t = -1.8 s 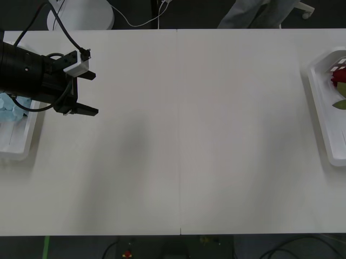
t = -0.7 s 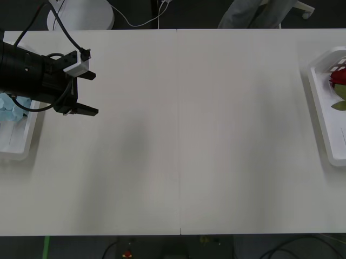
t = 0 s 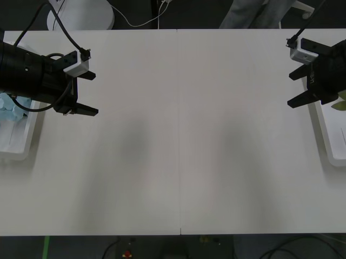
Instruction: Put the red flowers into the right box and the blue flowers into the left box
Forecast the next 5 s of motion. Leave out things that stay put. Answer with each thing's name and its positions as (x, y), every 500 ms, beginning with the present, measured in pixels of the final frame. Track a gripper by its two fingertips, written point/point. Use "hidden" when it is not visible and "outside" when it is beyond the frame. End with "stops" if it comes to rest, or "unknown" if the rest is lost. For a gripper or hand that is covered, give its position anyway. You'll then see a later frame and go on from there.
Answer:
robot's left gripper: (96, 110)/(94, 79) (96, 110)/(94, 79) (96, 110)/(94, 79) (96, 110)/(94, 79) (96, 110)/(94, 79) (93, 107)/(89, 76) (96, 91)/(73, 80) (108, 95)/(78, 100) (138, 99)/(111, 107) (148, 116)/(120, 119) (144, 122)/(117, 124)
robot's right gripper: (290, 102)/(291, 78) (275, 103)/(275, 79) (274, 106)/(274, 81) stops

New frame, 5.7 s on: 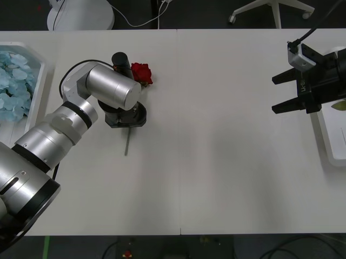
red rose: (135, 96) (151, 75) (157, 42) (168, 35) (180, 27) stops
robot's left gripper: (133, 123)/(132, 123) (147, 105)/(147, 105) (160, 85)/(160, 85) (183, 76)/(183, 76) (185, 73)/(185, 73) stops
robot's right gripper: (274, 107)/(274, 82) (274, 107)/(274, 82) (273, 107)/(273, 82) (274, 109)/(273, 87) (276, 120)/(271, 112) (258, 140)/(252, 133) (229, 134)/(222, 130) (197, 115)/(196, 114) (181, 110)/(181, 112) (165, 101)/(168, 106) (158, 96)/(162, 101)

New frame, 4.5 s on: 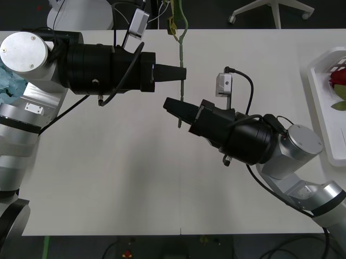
red rose: (180, 27) (180, 27) (180, 27) (179, 29) (182, 36) (214, 41) (286, 42) (344, 43) hidden (334, 98) (326, 115)
robot's left gripper: (185, 73)/(185, 73) (185, 73)/(185, 73) (185, 73)/(185, 73) (186, 72)/(183, 72) (190, 72)/(181, 72) (176, 67)/(167, 69) (88, 92)/(87, 76) (24, 104)/(28, 80) (16, 102)/(19, 78) (38, 108)/(42, 82) (58, 117)/(59, 94)
robot's right gripper: (165, 101)/(168, 106) (158, 96)/(162, 101) (158, 97)/(158, 97) (157, 98)/(157, 98) (157, 98)/(157, 98) (198, 107)/(198, 108) (319, 100)/(319, 101) outside outside outside outside

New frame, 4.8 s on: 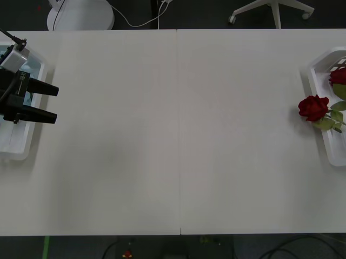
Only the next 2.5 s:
robot's right gripper: outside outside (299, 105)/(305, 85) (257, 101)/(257, 78) (248, 102)/(247, 79) (249, 102)/(249, 79)

